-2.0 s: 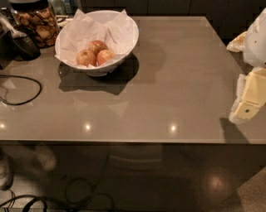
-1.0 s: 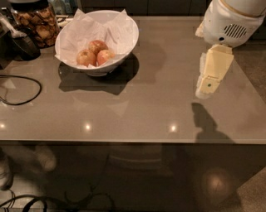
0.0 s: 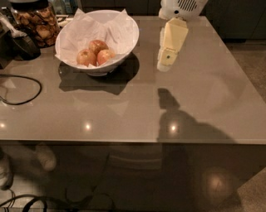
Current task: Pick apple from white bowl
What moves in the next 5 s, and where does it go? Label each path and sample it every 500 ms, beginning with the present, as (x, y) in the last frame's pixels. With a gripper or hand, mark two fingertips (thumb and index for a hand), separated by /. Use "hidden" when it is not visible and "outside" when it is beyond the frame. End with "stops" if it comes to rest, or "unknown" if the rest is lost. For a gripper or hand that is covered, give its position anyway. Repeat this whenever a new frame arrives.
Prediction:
robot gripper: (163, 69)/(161, 16) (156, 65)/(156, 13) (145, 58)/(145, 9) (136, 52)/(137, 7) (135, 51)/(137, 6) (125, 48)/(128, 8) (113, 46)/(117, 10) (108, 46)/(113, 13) (106, 48)/(111, 19) (104, 49)/(109, 23) (104, 51)/(108, 27)

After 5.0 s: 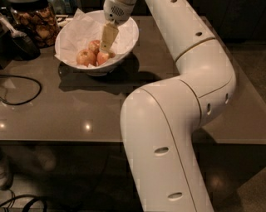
robot gripper: (104, 51)/(108, 27) (103, 54)/(108, 31) (102, 57)/(108, 34) (102, 59)/(107, 37) (102, 61)/(108, 40) (103, 62)/(108, 41) (104, 64)/(109, 44) (105, 65)/(110, 47) (106, 66)/(109, 49) stops
human hand: outside outside outside outside outside (259, 33)/(261, 35) outside outside outside (224, 42)/(225, 47) outside

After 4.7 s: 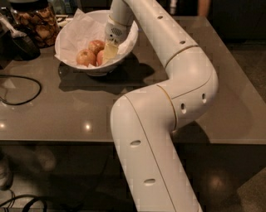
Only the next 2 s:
red-yellow apple: (106, 58) (106, 56) (105, 49) (103, 40) (100, 31)
robot gripper: (106, 65)/(109, 51) (105, 64)/(108, 49) (104, 58)/(107, 43) (102, 49)/(105, 35) (100, 41)/(104, 26)

